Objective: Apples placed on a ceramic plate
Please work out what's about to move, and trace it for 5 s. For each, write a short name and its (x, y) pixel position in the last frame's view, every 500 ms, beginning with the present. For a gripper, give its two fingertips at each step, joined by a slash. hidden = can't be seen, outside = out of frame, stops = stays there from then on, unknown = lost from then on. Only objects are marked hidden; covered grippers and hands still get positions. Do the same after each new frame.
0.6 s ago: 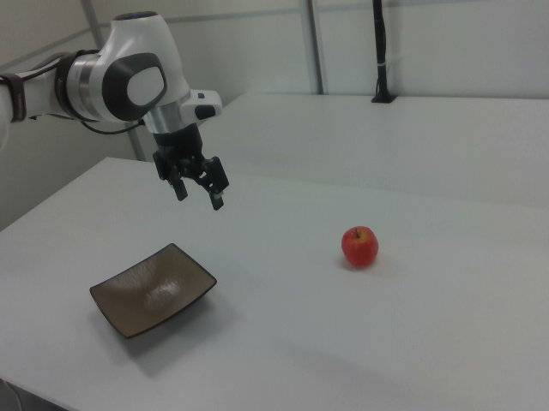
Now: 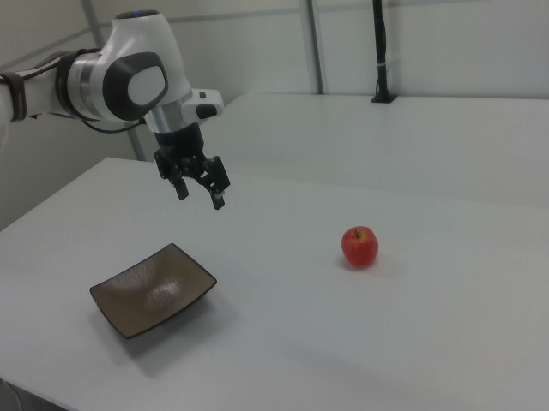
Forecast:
red apple: (359, 247) (359, 247) (359, 247) (359, 247) (359, 247) (357, 235) (354, 223) (349, 210) (266, 206) (190, 221) (153, 254)
gripper: (220, 207)/(187, 198) (255, 204)/(223, 194) (320, 211)/(290, 199) (356, 225)/(325, 213) (375, 238)/(343, 229) (378, 244)/(347, 236) (377, 247)/(353, 241) (363, 212)/(339, 207) (294, 200)/(271, 196) (195, 213)/(170, 212) (164, 259)/(138, 261)

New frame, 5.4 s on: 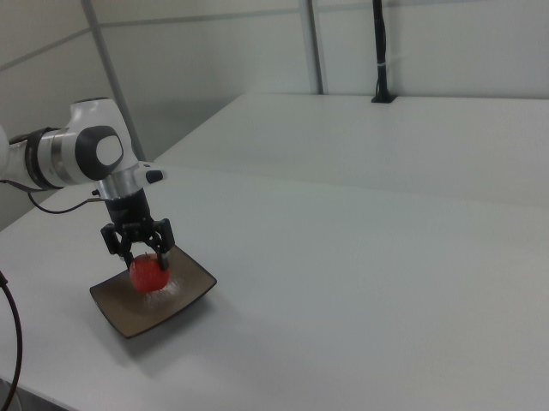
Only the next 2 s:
red apple: (149, 272) (150, 281) (150, 287) stops
gripper: (165, 268)/(135, 270) (165, 268)/(135, 270) (168, 265)/(131, 268) (172, 253)/(136, 255) (215, 211)/(184, 206)

